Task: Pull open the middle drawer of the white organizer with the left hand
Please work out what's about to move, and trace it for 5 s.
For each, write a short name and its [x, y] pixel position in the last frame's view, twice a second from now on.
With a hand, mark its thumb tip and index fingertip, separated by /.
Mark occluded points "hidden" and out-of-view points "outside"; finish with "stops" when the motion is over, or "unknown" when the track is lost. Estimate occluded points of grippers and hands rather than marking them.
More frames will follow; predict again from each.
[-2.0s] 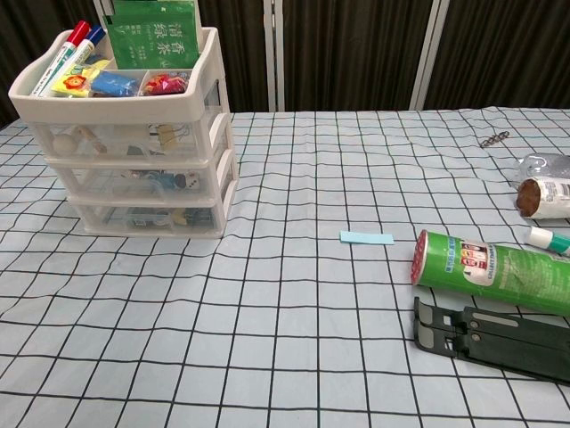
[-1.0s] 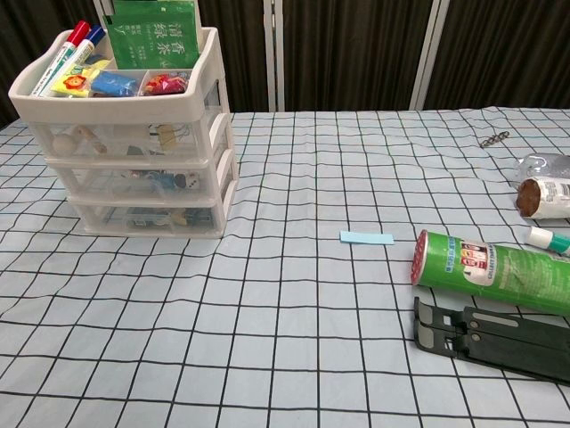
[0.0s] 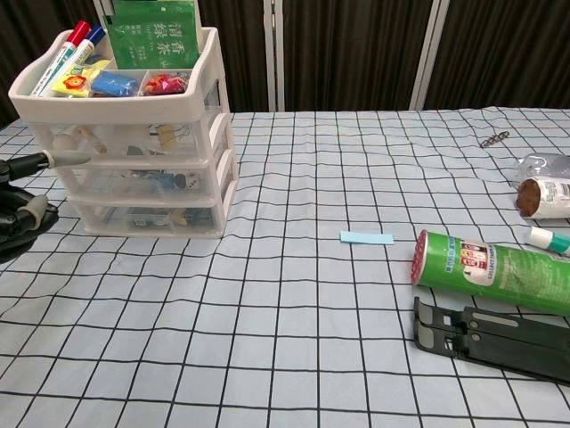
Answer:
white faceted block with black loop: [131, 133] [131, 133] [131, 133] [131, 133] [137, 132] [140, 131] [140, 131] [143, 132] [143, 138] [143, 142] [143, 144]
left robot hand: [45, 196]/[91, 158] [77, 201]/[118, 165] [86, 195]/[127, 159] [96, 193]/[135, 158] [111, 190]/[146, 157] [117, 187]/[152, 154] [122, 188]/[157, 154] [127, 185]/[162, 152] [125, 186]/[167, 156] [121, 193]/[167, 161] [120, 197]/[167, 164]

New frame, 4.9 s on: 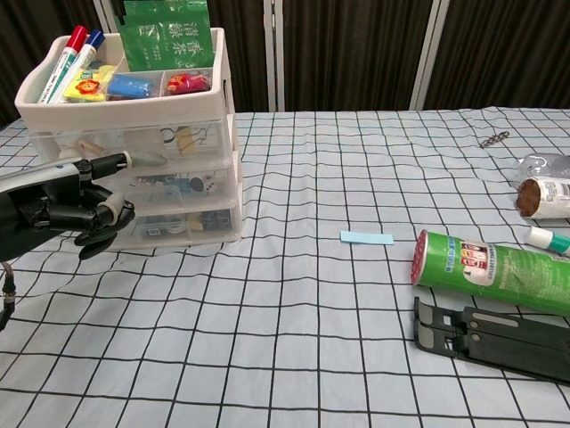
clear plastic drawer: [135, 132] [134, 139] [132, 144] [132, 144] [132, 144] [132, 144] [132, 144] [132, 144] [131, 151] [129, 158] [125, 169]
white faceted block with black loop: [143, 143] [142, 147] [139, 150] [139, 150] [139, 150] [139, 150] [139, 150] [139, 150] [137, 155] [136, 164] [131, 172]
left robot hand: [121, 193]/[167, 161] [118, 207]/[167, 171] [110, 212]/[161, 178] [76, 221]/[136, 192] [34, 209]/[99, 179] [0, 169]/[66, 131] [15, 150]/[78, 121] [53, 158]/[109, 144] [60, 166]/[111, 167] [57, 162]/[110, 173] [44, 172]/[101, 184]

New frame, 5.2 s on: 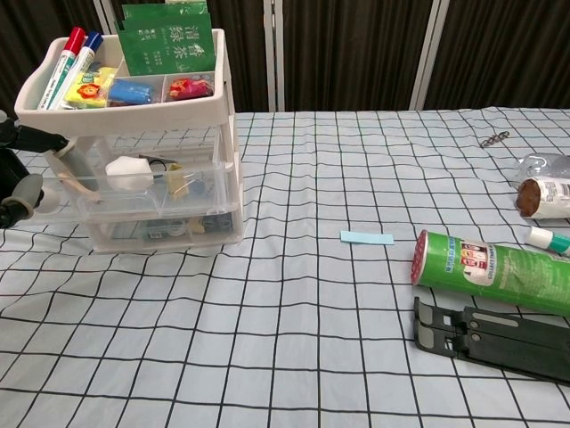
clear plastic drawer: [123, 173] [120, 184] [120, 188] [118, 192] [115, 197] stops
white faceted block with black loop: [129, 175] [126, 185] [127, 190] [127, 193] stops
left robot hand: [39, 176]/[97, 189] [31, 189]/[94, 202] [32, 196]/[96, 210] [28, 204]/[95, 216] [21, 193]/[100, 167] [3, 156]/[85, 124] [1, 119]/[72, 47] [18, 154]/[98, 82] [62, 174]/[124, 124] [65, 200]/[122, 157] [72, 210]/[121, 171]

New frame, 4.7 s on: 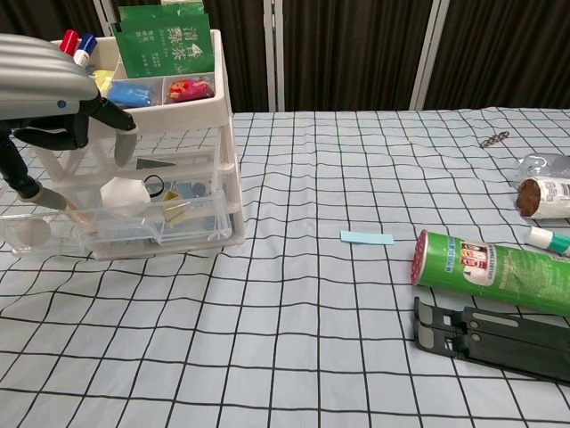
white faceted block with black loop: [126, 196] [126, 196] [127, 200] [125, 204] [117, 205] [110, 173] [66, 120] [4, 89] hidden [24, 225] [23, 268]
left robot hand: [66, 208]/[120, 166] [76, 211]/[122, 174] [84, 219]/[126, 184] [91, 220]/[137, 187] [95, 211]/[124, 193] [93, 175]/[112, 160] [53, 124]/[64, 101] [0, 94]/[0, 68] outside [0, 206]/[8, 181] outside

